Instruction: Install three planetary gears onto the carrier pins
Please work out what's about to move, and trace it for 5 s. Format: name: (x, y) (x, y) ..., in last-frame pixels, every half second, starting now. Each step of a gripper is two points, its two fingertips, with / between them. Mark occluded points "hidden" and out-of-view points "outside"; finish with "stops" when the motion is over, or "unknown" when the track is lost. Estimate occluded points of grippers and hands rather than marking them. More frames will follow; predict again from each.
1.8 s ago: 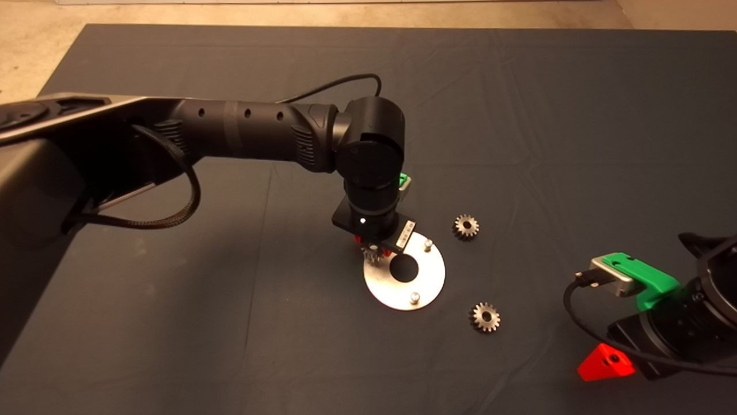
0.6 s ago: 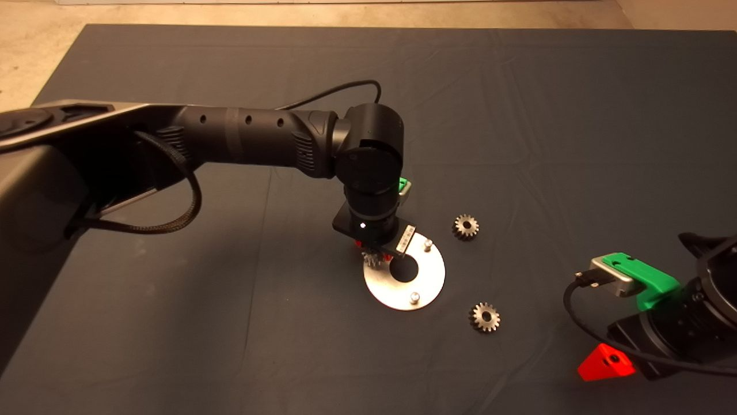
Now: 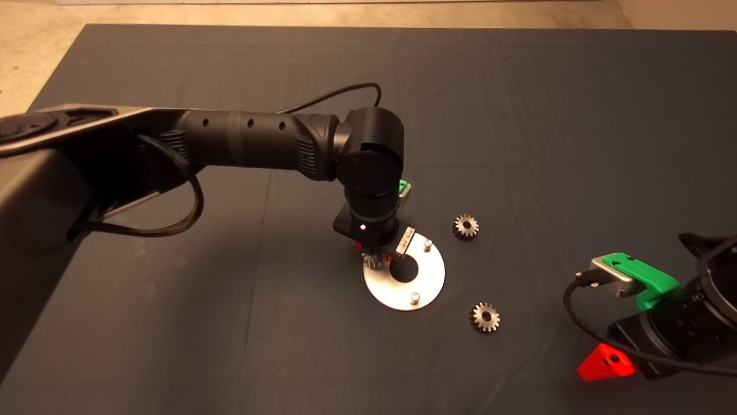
robot's left gripper: (368, 251)/(386, 259) (364, 249)/(388, 259) (329, 210)/(361, 222) (256, 288)/(299, 306) (217, 322)/(264, 336) (211, 327)/(259, 341) (209, 329)/(257, 342) (195, 336)/(245, 350) (189, 343)/(238, 357) (186, 348)/(236, 363) (185, 350)/(235, 364)
robot's right gripper: (588, 374)/(649, 354) (588, 374)/(649, 354) (587, 374)/(647, 353) (527, 288)/(574, 269) (457, 246)/(491, 220) (447, 235)/(474, 203) (451, 234)/(473, 199) (459, 236)/(478, 204) (460, 235)/(476, 206) (464, 239)/(479, 214) (466, 239)/(479, 217)

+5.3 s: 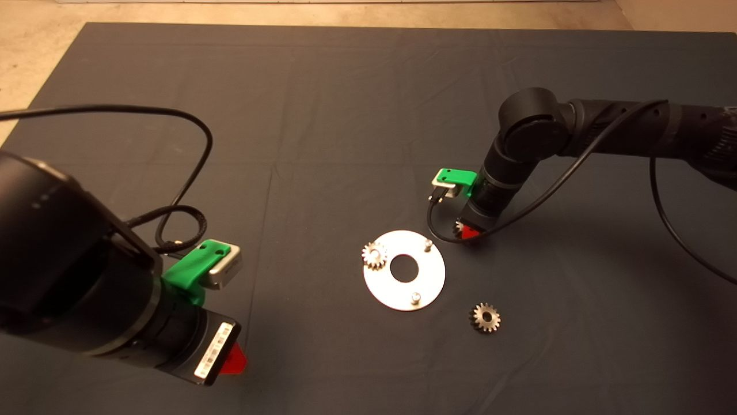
small steel gear: (465, 226) (465, 226) (465, 226) (465, 227) (464, 228) (459, 232) (448, 232) (437, 224) (429, 229) (428, 233) (428, 237)
robot's right gripper: (467, 237)/(478, 218) (466, 235)/(475, 219) (464, 236)/(471, 221) (463, 238)/(470, 223) (462, 239)/(469, 224) (462, 239)/(468, 225) (443, 242)/(450, 227) (433, 236)/(439, 220) (430, 241)/(436, 225) (430, 245)/(436, 229) (430, 248)/(436, 232)

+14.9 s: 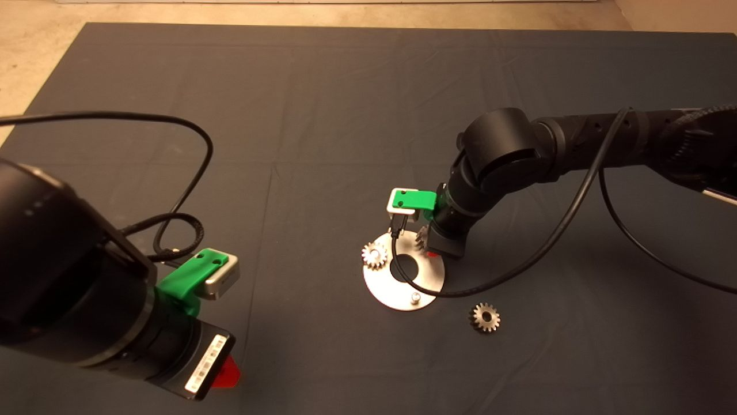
robot's right gripper: (430, 247)/(434, 229) (430, 247)/(434, 230) (429, 248)/(433, 230) (430, 247)/(434, 230) (429, 247)/(433, 230) (429, 250)/(433, 232) (431, 250)/(435, 233) (437, 260)/(440, 242) (439, 259)/(443, 242) stops

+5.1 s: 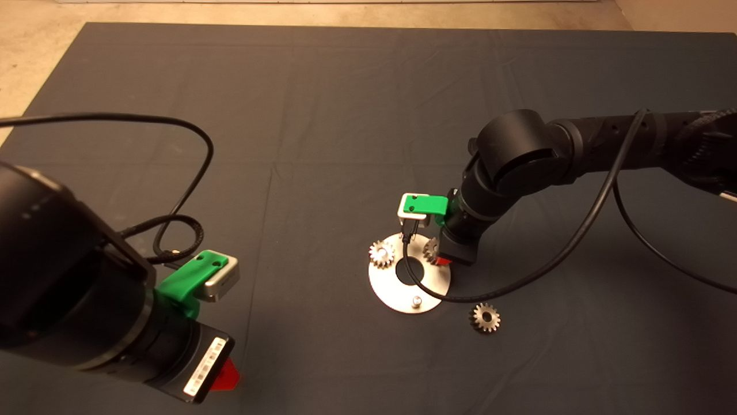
robot's left gripper: (177, 364)/(227, 382) (177, 365)/(227, 382) (176, 365)/(226, 382) (176, 366)/(226, 384) (176, 370)/(225, 389) (175, 376)/(224, 396) (175, 382)/(224, 403) (175, 386)/(224, 406) (174, 390)/(223, 412) (174, 399)/outside (174, 400)/outside
robot's right gripper: (440, 260)/(445, 237) (454, 264)/(458, 234) (502, 295)/(504, 254) (520, 343)/(513, 287) (511, 354)/(494, 292) (488, 334)/(476, 276) (492, 344)/(481, 286) (497, 351)/(486, 295) (496, 348)/(486, 293) (491, 344)/(483, 291) (486, 342)/(479, 293)

